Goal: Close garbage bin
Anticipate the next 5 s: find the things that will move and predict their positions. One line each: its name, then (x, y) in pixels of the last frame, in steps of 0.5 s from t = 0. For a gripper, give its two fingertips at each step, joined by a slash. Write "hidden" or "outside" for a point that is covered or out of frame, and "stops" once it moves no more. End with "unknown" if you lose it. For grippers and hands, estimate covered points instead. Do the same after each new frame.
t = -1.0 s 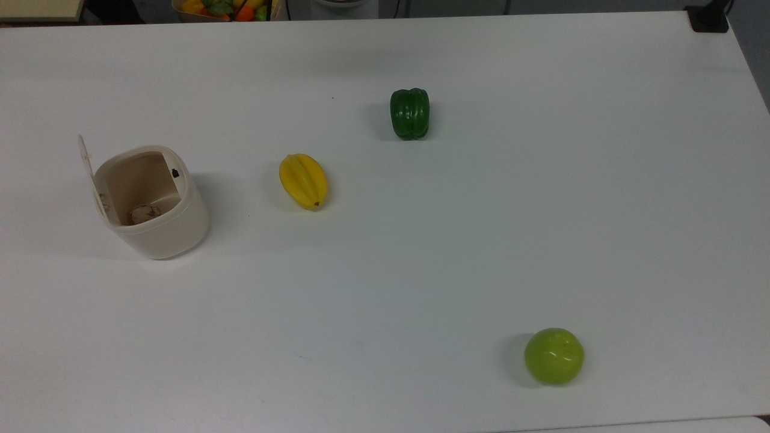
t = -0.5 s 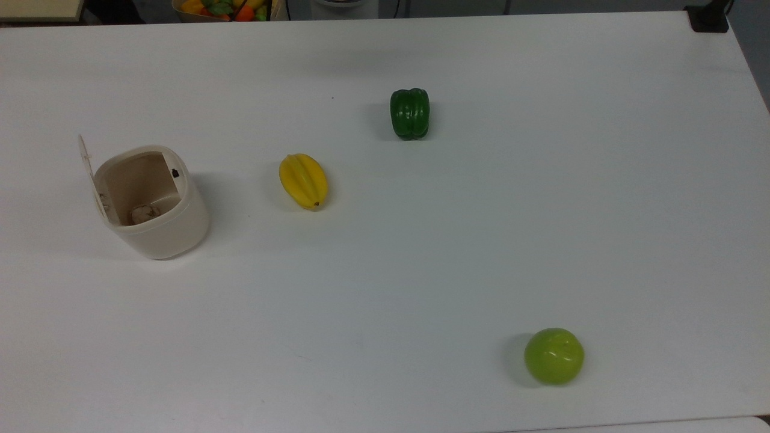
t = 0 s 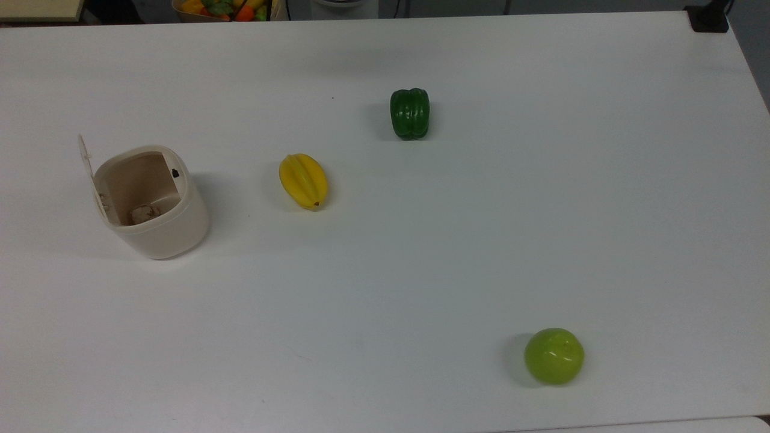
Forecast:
gripper: outside outside outside outside (161, 2)/(173, 5) (130, 35)/(138, 39) (96, 85)/(101, 89) (91, 120)/(93, 124) (74, 145)/(76, 148) (70, 158)/(72, 161) (73, 161)/(74, 163)

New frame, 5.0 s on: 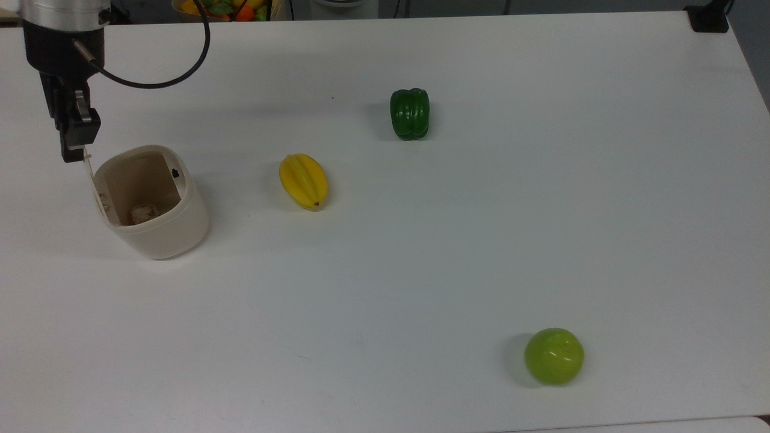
white garbage bin lid: (95, 180) (105, 182) (129, 183) (140, 186) stops
gripper: (73, 161)/(75, 163) (98, 169)/(100, 171) (151, 178)/(152, 179) (176, 183)/(176, 183) (177, 183)/(177, 184) (177, 184)/(177, 184) (157, 169)/(158, 169) (181, 135)/(182, 135) (229, 92)/(233, 94) (249, 37)/(266, 37) (238, 11)/(288, 8)

